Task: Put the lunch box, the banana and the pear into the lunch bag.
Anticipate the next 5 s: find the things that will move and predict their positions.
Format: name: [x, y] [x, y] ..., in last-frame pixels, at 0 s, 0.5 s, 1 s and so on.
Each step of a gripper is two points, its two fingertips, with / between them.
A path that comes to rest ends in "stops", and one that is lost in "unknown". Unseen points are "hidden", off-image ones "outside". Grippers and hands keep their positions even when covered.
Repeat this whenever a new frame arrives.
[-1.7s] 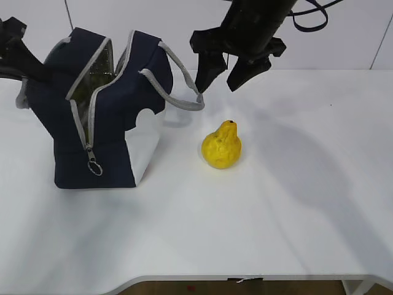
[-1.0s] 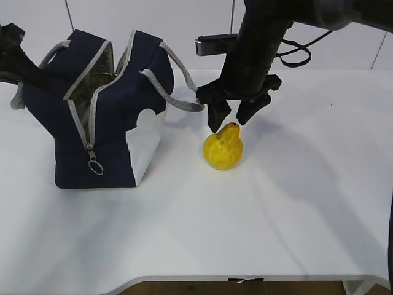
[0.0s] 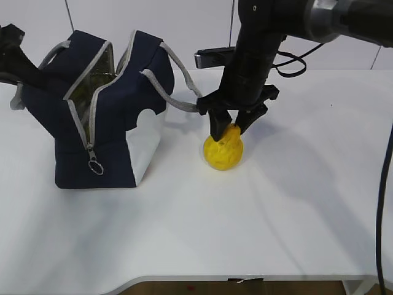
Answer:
yellow pear: [223, 147] [222, 149] [225, 135] [232, 104] [187, 71] [134, 43] [127, 55] [117, 75] [104, 109] [102, 111] hidden
navy and white lunch bag: [102, 109] [102, 109] [102, 109] [102, 109] [103, 108] [105, 107] [107, 104] [109, 102] [108, 102] stops
robot's left gripper: [44, 85]/[45, 84] [44, 85]/[45, 84] [44, 85]/[44, 85] [44, 85]/[44, 85] [49, 80]/[49, 79] [59, 69]/[60, 68] [62, 65]/[63, 64] [68, 50]/[69, 49] [66, 55]/[67, 55] stops
robot's right gripper: [217, 136]/[238, 130] [219, 135]/[234, 131] [221, 125]/[235, 121] [228, 92]/[243, 88] [202, 45]/[219, 47] [136, 18]/[152, 28] [125, 34]/[139, 45] [128, 44]/[148, 57] [119, 29]/[146, 45] [150, 48]/[176, 54] [148, 63]/[172, 70]

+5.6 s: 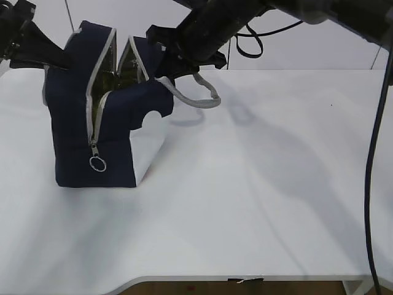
navy and white lunch bag: [106, 106] [115, 106] [145, 110] [186, 111] [196, 113] stops
robot's left gripper: [69, 64]/[69, 63] [85, 64]/[85, 63] [116, 64]/[116, 63] [167, 68]/[167, 67] [170, 73]/[174, 69] [160, 79]/[169, 66] [127, 62]/[141, 44] [69, 47]/[88, 41] [25, 1]/outside outside outside
robot's right gripper: [161, 78]/[161, 78] [170, 91]/[171, 91] [195, 72]/[195, 72] [237, 64]/[238, 64] [234, 65]/[241, 63] [222, 50]/[247, 47] [227, 18]/[253, 16] outside [254, 0]/[283, 2] [268, 63]/[295, 57] [278, 105]/[301, 92]

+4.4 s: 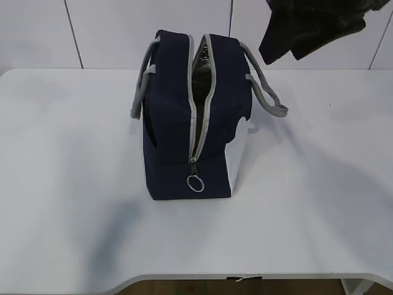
robot's right gripper: [264, 55]/[291, 52] [277, 93]/[301, 81] [284, 154]/[301, 134] [248, 179]/[260, 163] [209, 200]/[219, 184] [218, 211]/[229, 197] [208, 203]/[224, 184] [200, 204]/[215, 186] [189, 198]/[203, 181] [190, 202]/[201, 190] [188, 199]/[197, 189]

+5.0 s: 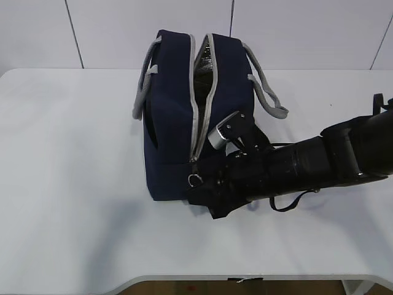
navy and white lunch bag: [196, 116] [196, 116] [196, 116] [196, 116] [196, 115] [194, 114] [191, 113] stops
robot's left gripper: outside outside outside outside outside/[13, 11] [10, 42]/[24, 42] [30, 111]/[44, 113] [91, 140]/[102, 146] [123, 132]/[135, 141] [139, 134]/[154, 142] [140, 132]/[160, 140]
robot's right gripper: [188, 198]/[197, 189] [190, 196]/[195, 191] [192, 194]/[193, 193] [190, 182]/[190, 181] [194, 184]/[195, 183] [194, 152]/[194, 152] [188, 120]/[189, 120] [186, 107]/[186, 107] [182, 97]/[183, 97] [190, 88]/[190, 87] [191, 93]/[191, 93]

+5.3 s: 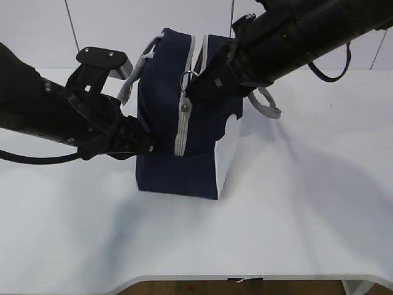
navy and white lunch bag: [189, 114] [190, 113] [190, 113] [191, 113] [189, 113] [184, 119] [183, 125] [183, 124] [180, 126] [166, 132] [144, 140]
robot's left gripper: [148, 141]/[155, 144] [150, 139]/[150, 139] [148, 147]/[148, 147] [147, 149]/[147, 149] [146, 151]/[146, 151] [143, 161]/[144, 162] [133, 114]/[160, 124] [149, 85]/[175, 90] [160, 98]/[161, 98] [138, 108]/[138, 108] [87, 117]/[88, 117]
robot's right gripper: [191, 95]/[191, 95] [197, 69]/[197, 69] [203, 49]/[203, 48] [210, 25]/[210, 25] [208, 11]/[209, 11] [196, 37]/[197, 37] [192, 52]/[192, 51] [189, 50]/[190, 50] [186, 30]/[186, 30] [189, 26]/[190, 26] [192, 33]/[192, 33]

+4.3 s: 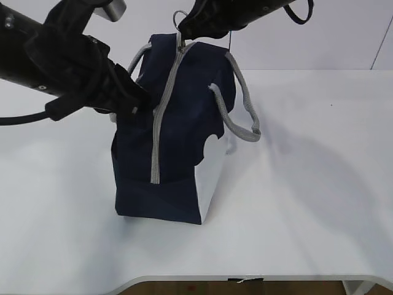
navy and white lunch bag: [174, 129] [152, 137] [130, 145] [119, 151] [115, 155] [113, 156] [113, 155] [114, 154] [115, 153] stops
robot's left gripper: [149, 101]/[149, 101] [106, 116]/[106, 116] [71, 123]/[71, 123] [65, 116]/[65, 116] [58, 113]/[58, 113] [60, 109]/[61, 110] [53, 72]/[71, 83] [73, 45]/[90, 54] [100, 58]/[115, 62] [113, 76]/[134, 79] [129, 94]/[147, 98]
robot's right gripper: [188, 30]/[188, 30] [191, 34]/[191, 33] [192, 48]/[192, 48] [203, 70]/[203, 69] [202, 86]/[202, 86] [201, 85]/[202, 85] [201, 72]/[201, 72] stops

